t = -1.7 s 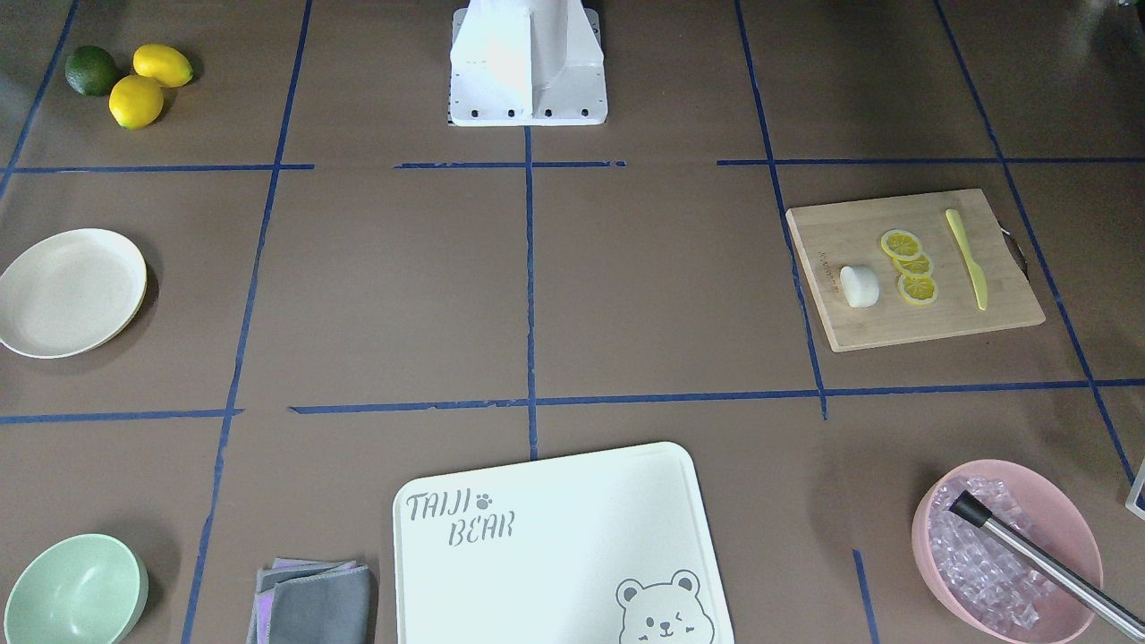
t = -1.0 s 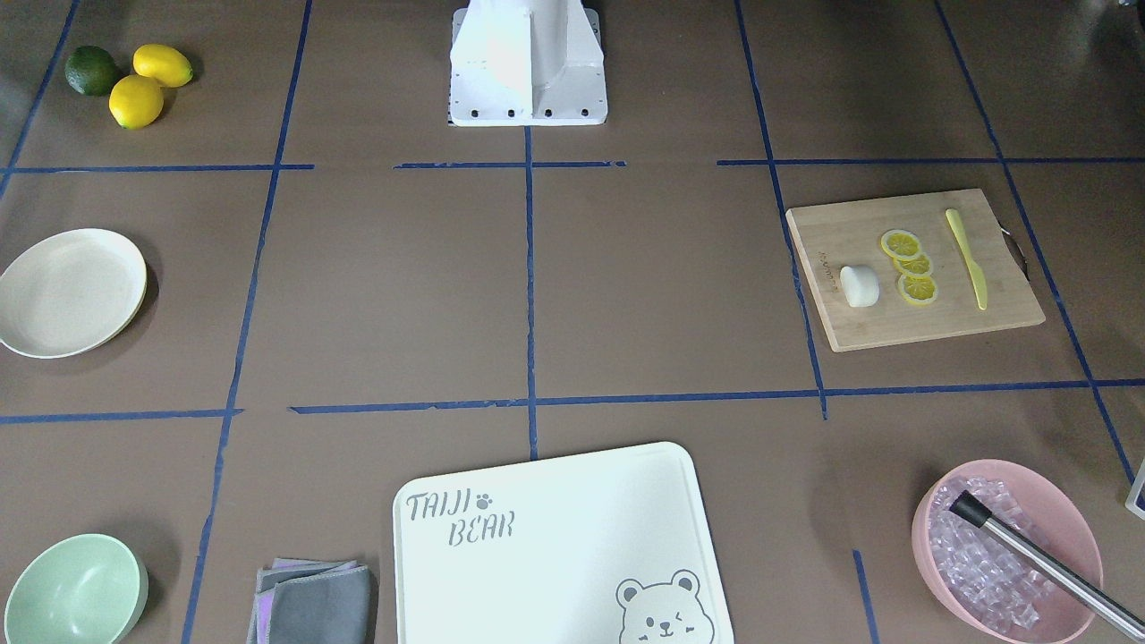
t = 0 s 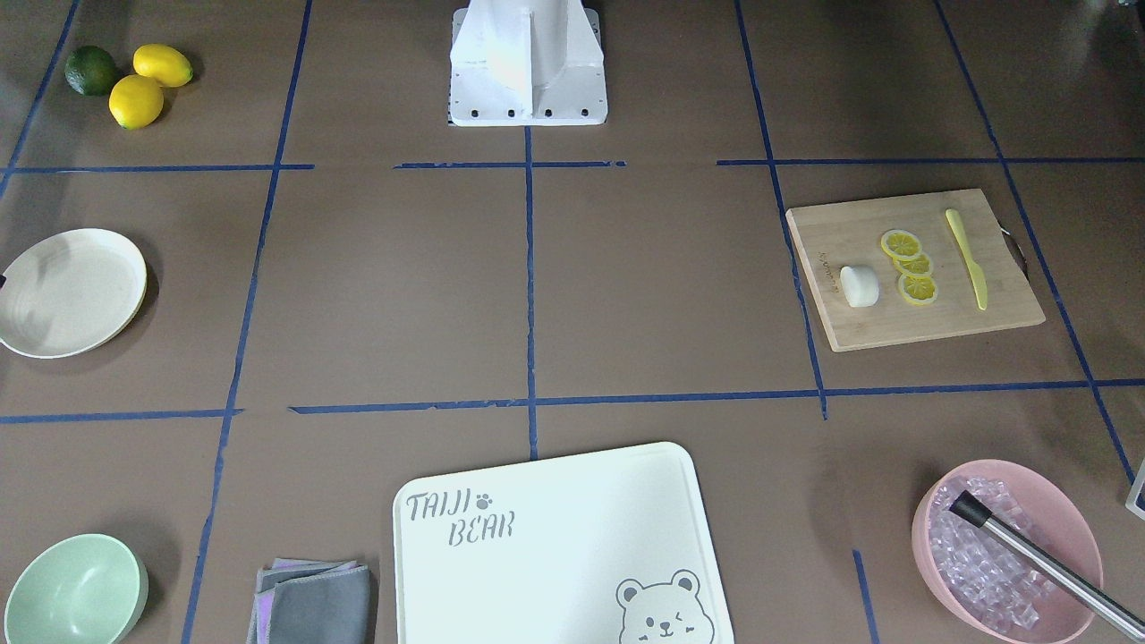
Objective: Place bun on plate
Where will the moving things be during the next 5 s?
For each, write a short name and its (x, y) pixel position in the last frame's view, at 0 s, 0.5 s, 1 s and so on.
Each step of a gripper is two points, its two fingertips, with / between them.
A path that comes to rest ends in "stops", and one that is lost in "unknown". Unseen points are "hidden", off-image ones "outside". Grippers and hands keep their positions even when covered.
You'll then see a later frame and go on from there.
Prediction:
white round plate: (70, 292) (70, 292) (70, 291) (75, 289) (79, 286) (109, 290) (204, 312) (298, 332) (382, 314) (466, 297) (526, 285)
robot's right gripper: outside (18, 281)/outside (21, 283)/outside (5, 286)/outside (5, 282)/(1, 282) (12, 285)/(9, 285) (85, 316)/(83, 316) (237, 318)/(235, 318) (405, 285)/(403, 284) (459, 271)/(456, 271) (462, 271)/(459, 271)

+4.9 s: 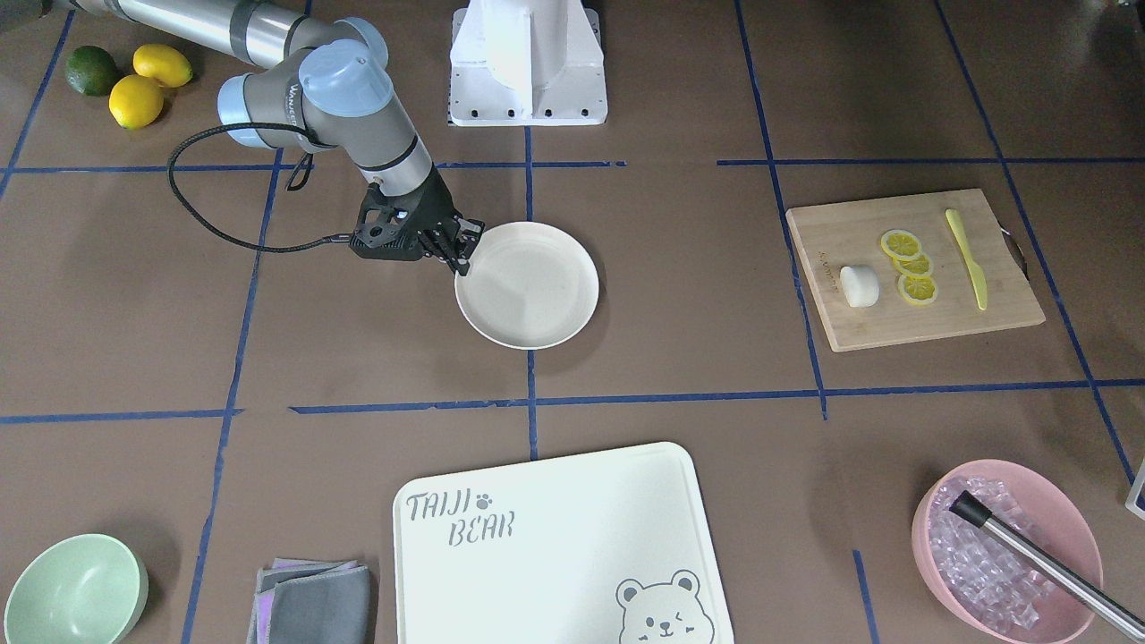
robot's left gripper: outside outside outside outside/(1084, 217) (999, 215)/(939, 218) (923, 239)/(864, 245) (894, 275)/(836, 281) (888, 278)/(832, 283) (883, 277)/(829, 281) (871, 280)/(838, 283) (862, 281)/(846, 283)
robot's right gripper: (461, 271)/(459, 271) (469, 273)/(452, 271) (460, 275)/(403, 267) (385, 277)/(316, 269) (282, 295)/(204, 293) (135, 287)/(49, 292) (11, 270)/outside outside outside stops

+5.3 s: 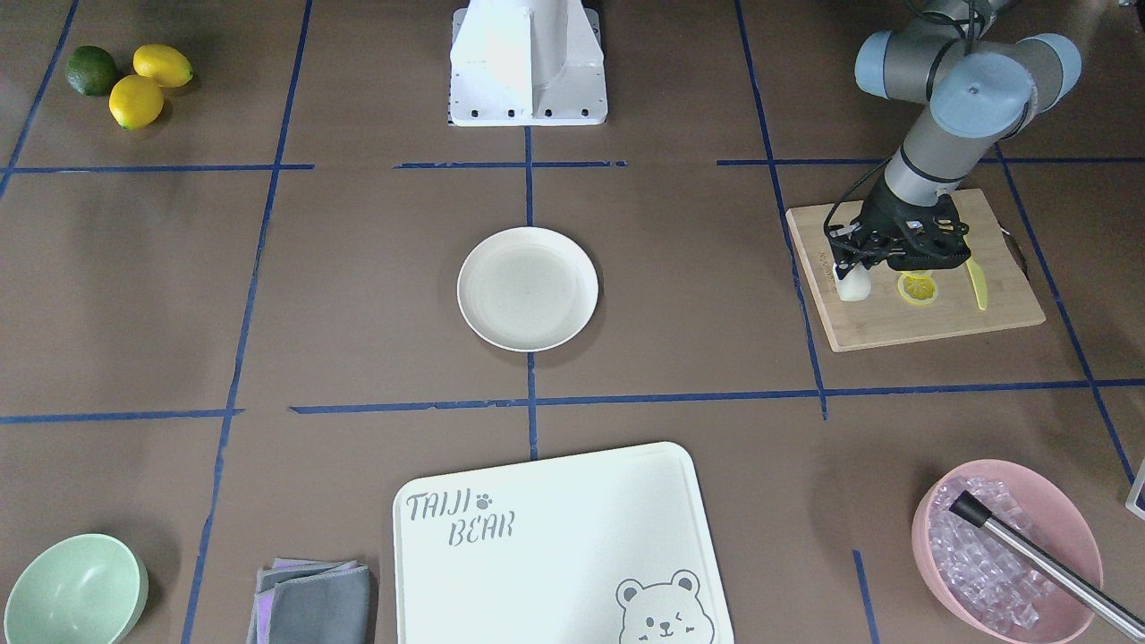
small white bun: (853, 281) (757, 273) (659, 269) (560, 272) (532, 282) (523, 288) stops
robot's left gripper: (854, 276)/(840, 277) (793, 274)/(778, 276) (641, 258)/(626, 260) (561, 263)/(545, 265) (530, 267)/(515, 269) (527, 281)/(511, 283) (536, 282)/(510, 285) (554, 278)/(499, 286) (596, 269)/(530, 278) (730, 236)/(658, 239) (933, 226)/(854, 219)

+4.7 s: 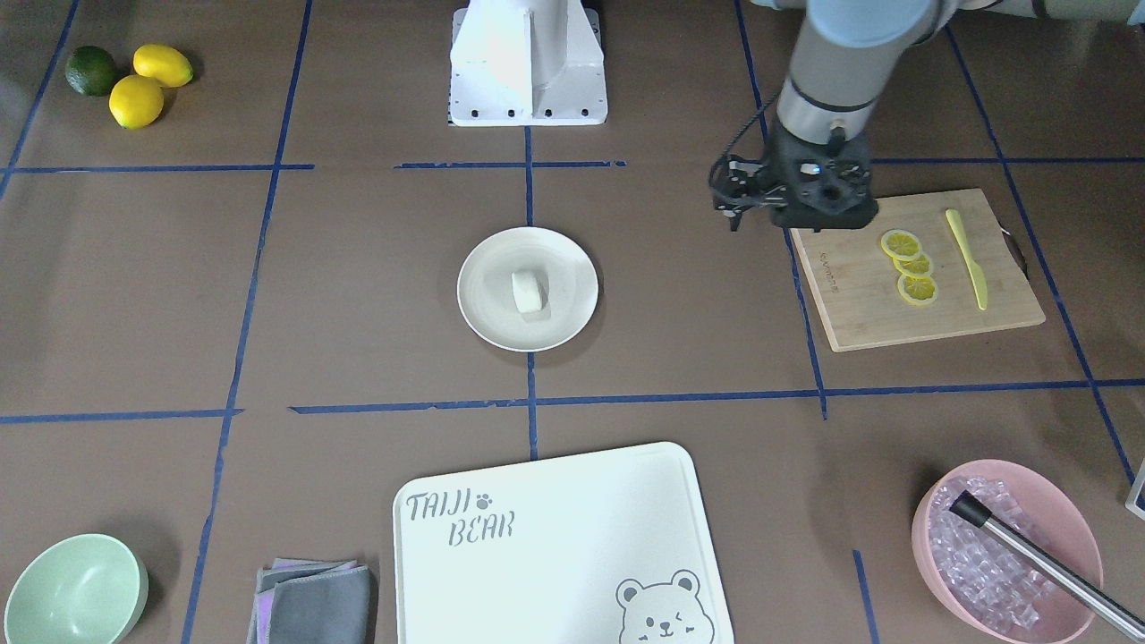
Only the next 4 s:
robot's left gripper: (817, 228)/(742, 226) (1032, 225)/(949, 217) outside/(1134, 222) outside outside outside stops

